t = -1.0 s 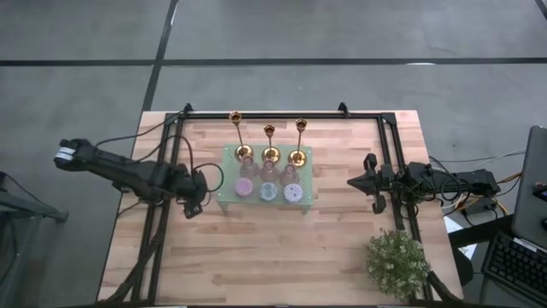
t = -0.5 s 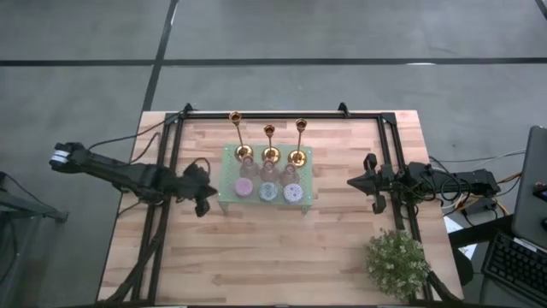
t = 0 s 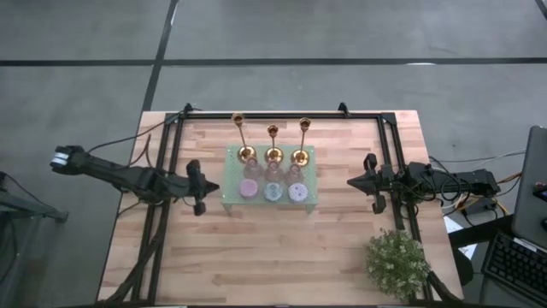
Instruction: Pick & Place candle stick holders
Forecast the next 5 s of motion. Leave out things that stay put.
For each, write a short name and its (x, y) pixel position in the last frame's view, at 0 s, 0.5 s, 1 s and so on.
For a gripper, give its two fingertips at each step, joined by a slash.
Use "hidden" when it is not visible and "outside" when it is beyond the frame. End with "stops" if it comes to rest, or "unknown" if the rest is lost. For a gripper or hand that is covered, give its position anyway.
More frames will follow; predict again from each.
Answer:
robot's left gripper: (220, 185)/(221, 187) (214, 183)/(214, 184) (210, 179)/(210, 180) (214, 177)/(214, 179) stops

